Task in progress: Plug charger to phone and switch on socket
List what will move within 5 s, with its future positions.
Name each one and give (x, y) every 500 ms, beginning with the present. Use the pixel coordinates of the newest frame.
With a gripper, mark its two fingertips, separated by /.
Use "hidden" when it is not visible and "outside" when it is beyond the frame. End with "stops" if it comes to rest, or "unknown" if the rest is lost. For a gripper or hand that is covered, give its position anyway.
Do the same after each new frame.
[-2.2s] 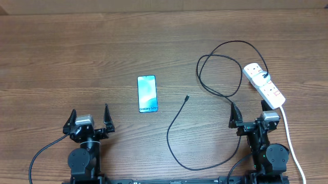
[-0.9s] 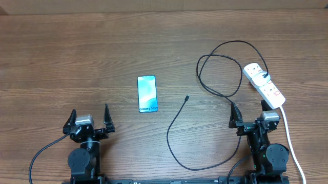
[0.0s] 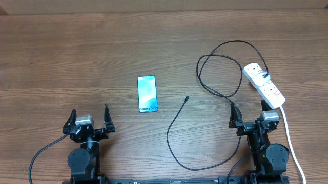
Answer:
robot's left gripper: (76, 111)/(104, 107) (76, 111)/(104, 107) (76, 111)/(104, 107) (84, 109)/(112, 108) (69, 101)/(101, 100) (44, 90)/(85, 88) (67, 43)/(110, 61) (97, 16)/(130, 27) (135, 38)/(162, 42) (132, 71)/(159, 69) (132, 83)/(157, 80)

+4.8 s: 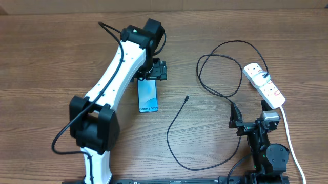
robot's left gripper: (134, 81)/(160, 80) (126, 82)/(151, 76) (132, 89)/(156, 83) (134, 91)/(157, 86) (134, 90)/(157, 85) (136, 94)/(159, 91) (134, 93)/(157, 90) (135, 96)/(157, 93) (137, 96)/(156, 93) stops

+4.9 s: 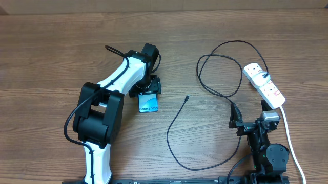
blue-screen smartphone: (148, 94) (148, 94) (147, 94) (146, 91) (157, 89) (160, 92) stops
robot's left gripper: (138, 96)/(155, 94) (138, 96)/(155, 94) (138, 96)/(154, 94) (137, 93)/(154, 92) (149, 88)/(165, 80) (149, 81)/(164, 66) (148, 83)/(171, 80) (148, 89)/(170, 84) (149, 89)/(171, 85) (148, 92)/(170, 89) (149, 94)/(170, 90)

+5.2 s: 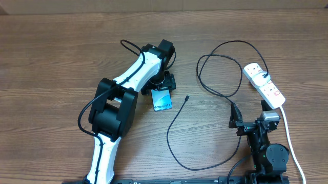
blue-screen smartphone: (160, 92) (160, 92) (158, 92) (151, 90) (147, 87) (147, 85) (148, 84) (148, 84) (150, 84) stops
robot's left gripper: (149, 95)/(169, 91) (151, 95)/(168, 92) (150, 96)/(166, 92) (141, 91)/(157, 87) (138, 90)/(154, 86) (138, 87)/(155, 84) (136, 87)/(157, 83) (140, 87)/(159, 83) (142, 87)/(159, 84) stops

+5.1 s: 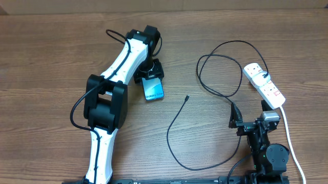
blue-screen smartphone: (151, 81) (162, 80) (165, 63) (167, 53) (166, 51) stops
robot's left gripper: (144, 83)/(159, 80) (156, 84)/(171, 78) (166, 68)/(173, 54) (165, 59)/(167, 42) stops
robot's right gripper: (234, 103)/(262, 101) (234, 103)/(262, 101) (234, 103)/(262, 101) (234, 103)/(262, 101) (227, 108)/(254, 95) (240, 90)/(271, 82) (203, 72)/(221, 69) (159, 64)/(186, 58) (152, 63)/(178, 60) (154, 60)/(176, 58) (160, 57)/(178, 56)

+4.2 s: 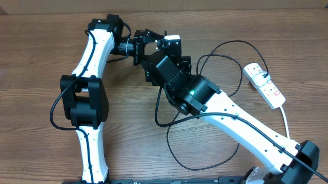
blue-screen smartphone: (166, 51) (166, 51) (166, 51) (166, 51) (166, 50) (166, 49) (166, 49) (164, 48) (168, 44) (166, 51) (165, 55)
robot's left gripper: (165, 58)/(166, 40) (165, 58)/(166, 40) (165, 58)/(166, 40) (165, 58)/(166, 40) (165, 57)/(166, 40) (165, 56)/(166, 39) (165, 56)/(166, 39) (163, 57)/(164, 36) (164, 57)/(164, 32) (164, 55)/(164, 32) (164, 52)/(164, 36)
robot's right gripper: (152, 62)/(178, 60) (155, 60)/(176, 58) (158, 58)/(176, 58) (156, 59)/(173, 58) (159, 59)/(171, 58) (160, 58)/(170, 58) (162, 58)/(167, 58) (166, 57)/(166, 57) (171, 52)/(171, 52) (166, 55)/(166, 55) (163, 55)/(163, 55)

